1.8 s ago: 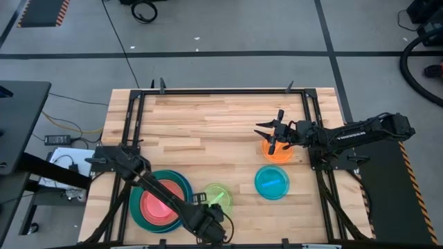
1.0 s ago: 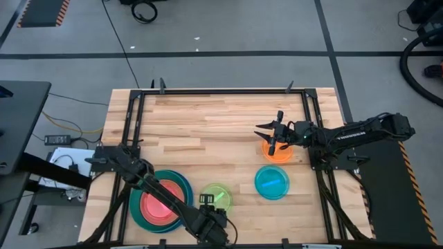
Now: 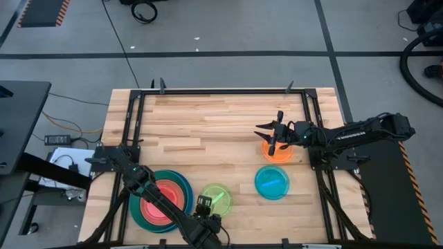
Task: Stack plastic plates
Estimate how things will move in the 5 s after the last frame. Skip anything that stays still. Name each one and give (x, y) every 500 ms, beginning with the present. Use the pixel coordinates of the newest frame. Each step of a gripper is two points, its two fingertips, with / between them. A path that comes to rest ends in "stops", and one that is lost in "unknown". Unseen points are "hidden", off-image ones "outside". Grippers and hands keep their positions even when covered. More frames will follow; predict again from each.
translucent green plate: (217, 199) (217, 194) (217, 190) (214, 184) (206, 183) (183, 205) (171, 207) (159, 208) (157, 207) (161, 203) (162, 201)
robot's left gripper: (205, 210)/(204, 216) (205, 213)/(205, 215) (208, 209)/(208, 209) (209, 199)/(209, 200) (209, 195)/(209, 196) (192, 216)/(192, 217) (174, 228)/(175, 228) (164, 228)/(164, 228) (162, 218)/(162, 219) (167, 213)/(167, 213) (170, 211)/(172, 216)

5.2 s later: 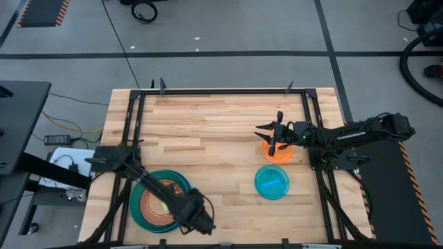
translucent orange plate: (278, 148) (278, 148) (278, 148) (278, 148) (278, 148) (278, 148) (278, 148) (276, 148) (272, 148) (269, 149) (267, 149)
robot's left gripper: (176, 205)/(178, 210) (215, 184)/(215, 190) (234, 172)/(232, 177) (246, 163)/(243, 168) (257, 153)/(255, 158) (248, 151)/(247, 156) (239, 169)/(236, 174) (228, 171)/(226, 176) (237, 164)/(235, 169) (253, 157)/(250, 161) (256, 154)/(253, 157)
robot's right gripper: (255, 133)/(256, 127) (256, 142)/(257, 137) (266, 151)/(268, 146) (274, 149)/(277, 145) (285, 138)/(289, 135) (286, 131)/(290, 129) (280, 135)/(284, 133) (274, 149)/(277, 146) (260, 145)/(262, 142) (266, 132)/(269, 129) (267, 130)/(270, 127)

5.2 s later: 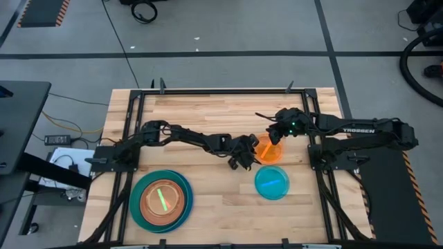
translucent orange plate: (267, 149) (267, 146) (249, 153) (231, 160) (208, 170) (191, 193) (167, 201) (160, 201) (160, 200) stops
robot's left gripper: (256, 154)/(253, 157) (255, 156)/(254, 156) (252, 157)/(252, 157) (233, 172)/(233, 172) (209, 184)/(209, 185) (194, 208)/(194, 208) (172, 210)/(172, 210) (170, 207)/(170, 207) (174, 205)/(175, 205) (186, 202)/(191, 208) (223, 187)/(224, 194)
robot's right gripper: (267, 130)/(270, 127) (266, 129)/(269, 126) (261, 119)/(264, 115) (255, 125)/(256, 121) (244, 135)/(244, 130) (241, 134)/(242, 129) (241, 135)/(242, 130) (241, 136)/(242, 130) (241, 136)/(242, 131) (241, 136)/(242, 131) (248, 147)/(249, 142)

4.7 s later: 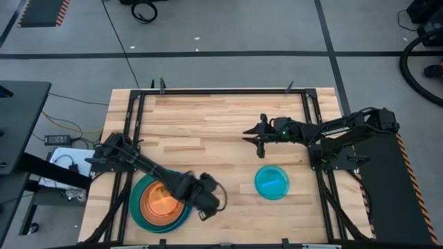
robot's left gripper: (202, 194)/(205, 200) (232, 184)/(231, 192) (242, 179)/(239, 186) (249, 185)/(244, 190) (257, 184)/(252, 188) (261, 183)/(257, 186) (264, 185)/(261, 187) stops
robot's right gripper: (243, 139)/(243, 133) (253, 155)/(254, 151) (264, 158)/(266, 154) (270, 151)/(273, 148) (274, 147)/(277, 144) (274, 146)/(277, 143) (277, 156)/(279, 154) (283, 163)/(286, 160) (286, 170)/(289, 167) (284, 174)/(288, 170) (278, 178)/(281, 174)

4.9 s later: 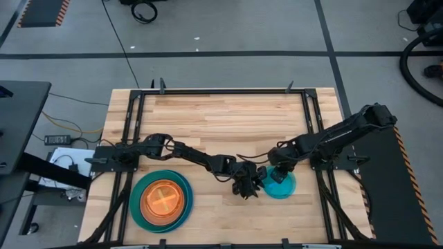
translucent blue plate: (278, 182) (278, 182) (278, 182) (278, 182) (277, 182) (271, 180) (267, 178) (267, 178) (267, 178) (263, 181) (260, 183)
robot's left gripper: (264, 186)/(260, 189) (264, 184)/(261, 186) (251, 183)/(249, 185) (237, 189)/(235, 191) (227, 195)/(225, 197) (222, 194)/(221, 196) (224, 184)/(222, 187) (233, 180)/(232, 183) (243, 170)/(242, 174) (245, 176)/(245, 183) (242, 188)/(241, 195)
robot's right gripper: (278, 178)/(281, 174) (287, 162)/(290, 159) (291, 166)/(294, 163) (288, 169)/(291, 166) (285, 176)/(287, 172) (258, 168)/(260, 165) (272, 155)/(274, 151) (279, 158)/(281, 154) (284, 169)/(286, 167) (275, 172)/(277, 169) (268, 171)/(270, 169)

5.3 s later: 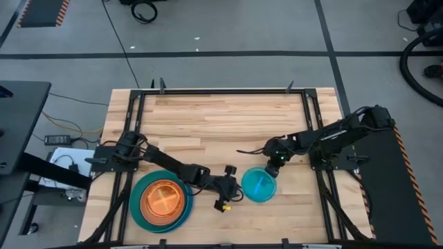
translucent blue plate: (259, 185) (257, 183) (255, 182) (254, 182) (253, 183) (251, 180) (249, 173) (218, 165) (195, 172) (176, 183) (156, 193)
robot's left gripper: (241, 188)/(239, 195) (246, 186)/(243, 193) (241, 183)/(235, 187) (244, 183)/(239, 185) (243, 183)/(241, 183) (243, 182)/(241, 183) (241, 176)/(239, 177) (217, 171)/(216, 173) (193, 185)/(193, 187) (177, 200)/(178, 201) (170, 200)/(170, 201)
robot's right gripper: (266, 171)/(266, 170) (264, 168)/(264, 168) (264, 169)/(264, 169) (261, 169)/(261, 169) (261, 169)/(261, 169) (259, 165)/(260, 164) (256, 142)/(258, 142) (248, 140)/(248, 136) (240, 149)/(240, 142) (235, 151)/(235, 143) (233, 150)/(233, 143)

